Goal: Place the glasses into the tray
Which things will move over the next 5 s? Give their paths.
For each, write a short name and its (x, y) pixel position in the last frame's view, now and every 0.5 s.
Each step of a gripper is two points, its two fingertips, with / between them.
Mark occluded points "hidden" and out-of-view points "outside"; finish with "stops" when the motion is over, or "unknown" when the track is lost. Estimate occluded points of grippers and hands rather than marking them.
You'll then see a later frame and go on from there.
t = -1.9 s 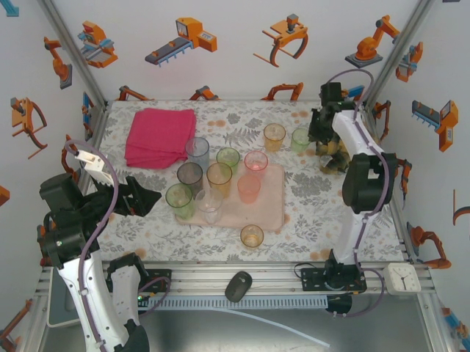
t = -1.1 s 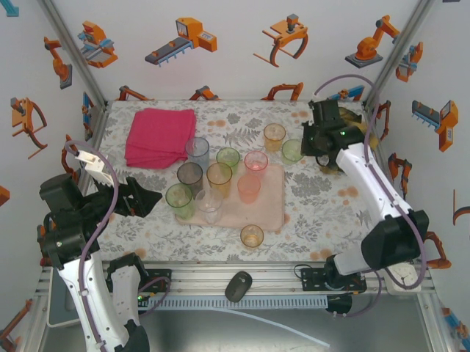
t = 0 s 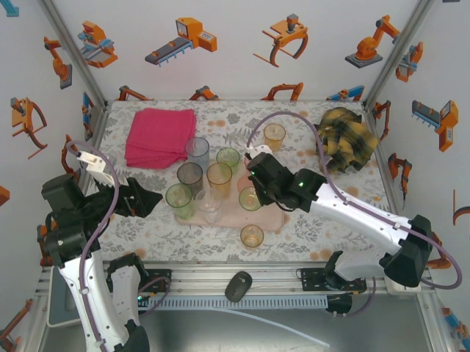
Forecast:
small green glass: (250, 199) (244, 202) (239, 205) (238, 209) (238, 211) stops
robot's right gripper: (259, 181)/(259, 181) (251, 183)/(251, 183) (247, 188)/(247, 188) (246, 192)/(246, 192) (245, 194)/(245, 194) (245, 196)/(245, 195) (244, 197)/(246, 196) (243, 197)/(247, 196) (243, 198)/(249, 195) (246, 199)/(253, 196) (255, 179)/(266, 176)

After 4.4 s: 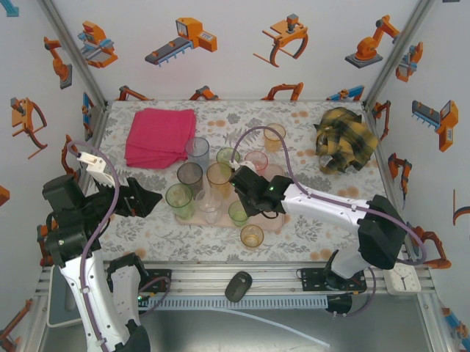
robot's right gripper: (245, 198)/(252, 195) (252, 187)/(262, 183) (275, 168)/(287, 167) (282, 160)/(293, 163) (280, 154)/(288, 158) (276, 149)/(284, 152) (272, 147)/(280, 151) (269, 147)/(275, 150) (267, 146)/(273, 149) (268, 145)/(274, 149) (275, 131)/(283, 134)

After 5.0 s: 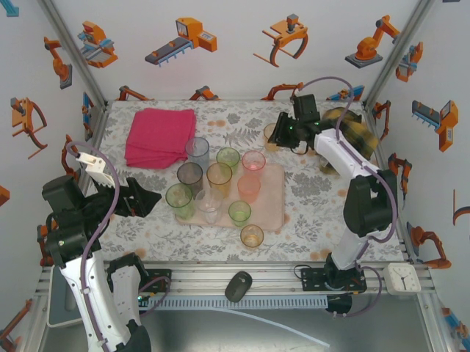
amber glass: (274, 137) (274, 137) (274, 137) (274, 137) (276, 140) (277, 141) (281, 136) (290, 134) (296, 151) (297, 164) (291, 168)
robot's right gripper: (275, 130)/(283, 133) (286, 120)/(295, 122) (285, 122)/(293, 124) (285, 126)/(293, 128) (288, 128)/(292, 129) (290, 131)/(292, 131) (295, 126)/(297, 127) (306, 124)/(307, 125) (313, 142)/(314, 142) (310, 155)/(312, 155) (302, 159)/(304, 159)

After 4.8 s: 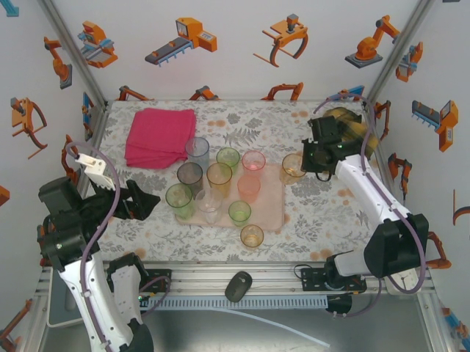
amber glass: (293, 169) (287, 167) (282, 165) (277, 164) stops
robot's right gripper: (306, 157)/(308, 158) (299, 158)/(300, 158) (294, 154)/(296, 154) (288, 151)/(290, 151) (287, 152)/(288, 152) (287, 151)/(288, 151) (286, 152)/(288, 151) (285, 152)/(288, 151) (284, 153)/(291, 153) (284, 150)/(292, 149) (289, 146)/(298, 146)

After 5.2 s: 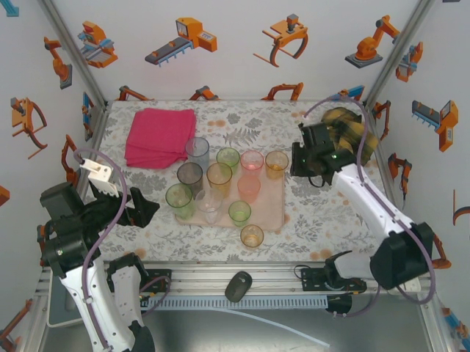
robot's right gripper: (294, 159)/(303, 159) (281, 186)/(290, 185) (261, 209)/(271, 207) (260, 210)/(269, 208) (260, 212)/(269, 209) (256, 217)/(266, 214) (257, 221)/(265, 218) (256, 222)/(262, 219) (256, 222)/(261, 220) (259, 221)/(260, 220) (259, 220)/(260, 219)

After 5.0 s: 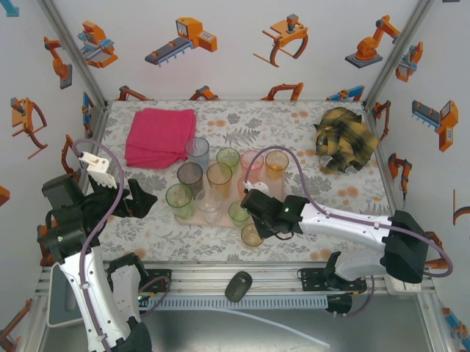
amber glass: (253, 235) (260, 235) (271, 221) (275, 204) (276, 194) stops
robot's right gripper: (259, 220)/(260, 219) (267, 218)/(268, 218) (281, 207)/(282, 206) (291, 189)/(292, 188) (288, 182)/(289, 182) (286, 180)/(288, 180) (282, 179)/(288, 179) (286, 168)/(294, 169) (298, 192)/(306, 193) (290, 210)/(297, 212) (287, 209)/(293, 211)

